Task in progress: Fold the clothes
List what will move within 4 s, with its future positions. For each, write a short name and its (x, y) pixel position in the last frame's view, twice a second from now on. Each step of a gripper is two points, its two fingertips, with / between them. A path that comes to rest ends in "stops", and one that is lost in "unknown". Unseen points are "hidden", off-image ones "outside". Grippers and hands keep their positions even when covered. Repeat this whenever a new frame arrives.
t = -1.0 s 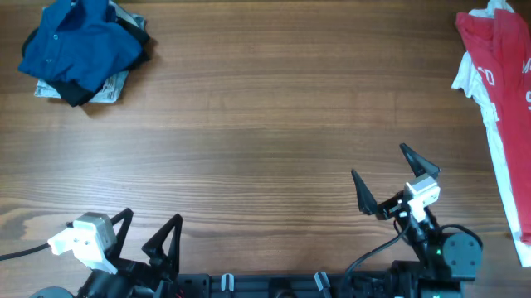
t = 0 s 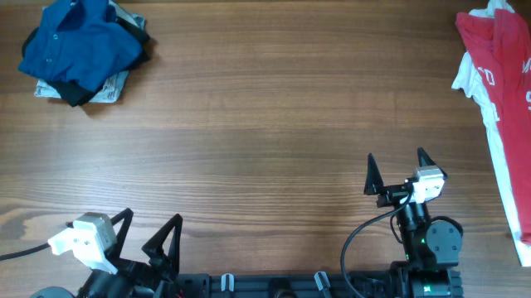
robot's left gripper: (130, 209)/(176, 215) (130, 209)/(176, 215) (156, 173)/(194, 176) (154, 158)/(196, 165) (143, 151)/(188, 159) (141, 157)/(185, 161) stops

